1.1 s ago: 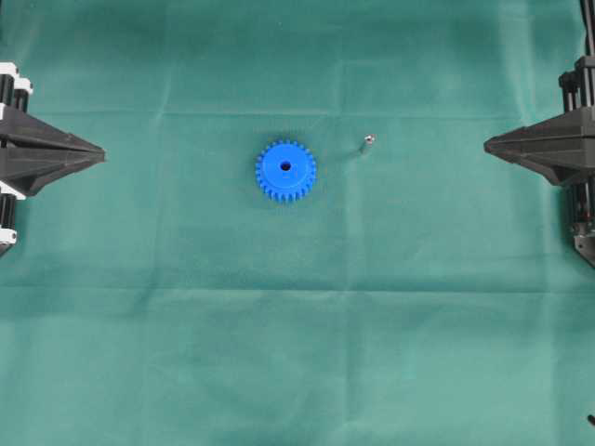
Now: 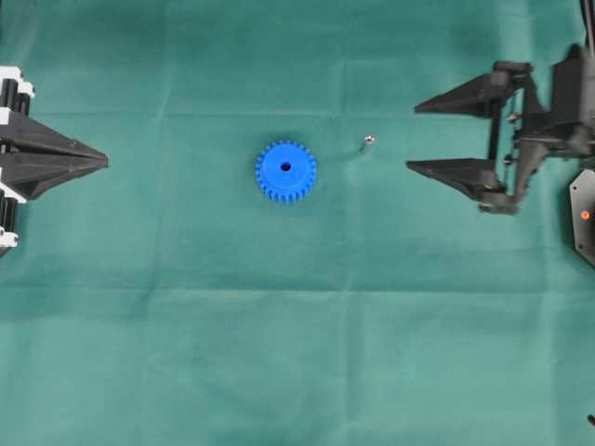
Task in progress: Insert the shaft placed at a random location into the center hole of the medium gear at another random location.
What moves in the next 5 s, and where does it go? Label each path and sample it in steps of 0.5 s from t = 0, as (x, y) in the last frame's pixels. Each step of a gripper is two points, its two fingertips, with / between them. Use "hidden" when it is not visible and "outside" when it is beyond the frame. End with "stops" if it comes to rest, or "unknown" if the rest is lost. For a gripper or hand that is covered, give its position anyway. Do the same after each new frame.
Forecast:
small metal shaft: (367, 145) (367, 145) (367, 145) (370, 139) (373, 132) (376, 125) (345, 135) (313, 146) (288, 156) (287, 161) (288, 165)
right gripper: (415, 110)/(406, 164) (394, 113)/(384, 161) (374, 116)/(361, 158) (375, 116)/(365, 148) (377, 115)/(370, 135) (379, 114)/(376, 123) (348, 125)/(345, 134) (316, 136)/(313, 145) (290, 146)/(287, 154) (287, 153)/(284, 160) (287, 158)/(284, 165)

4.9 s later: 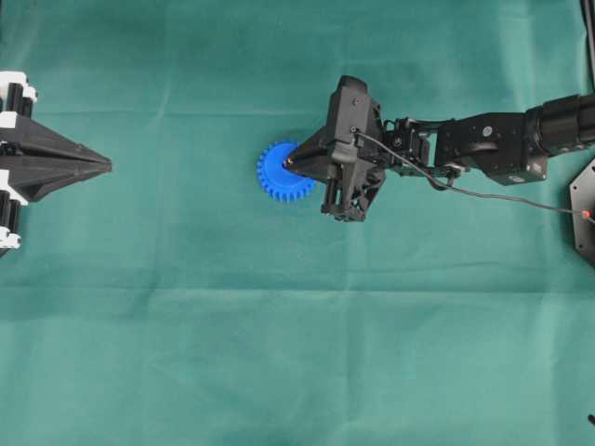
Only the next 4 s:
right gripper: (287, 158)/(284, 165) (287, 158)/(284, 165) (288, 150)/(283, 174) (288, 130)/(279, 177) (289, 109)/(281, 162) (353, 96)/(345, 152) (432, 93)/(425, 153) (443, 95)/(437, 155) (453, 97)/(448, 157)

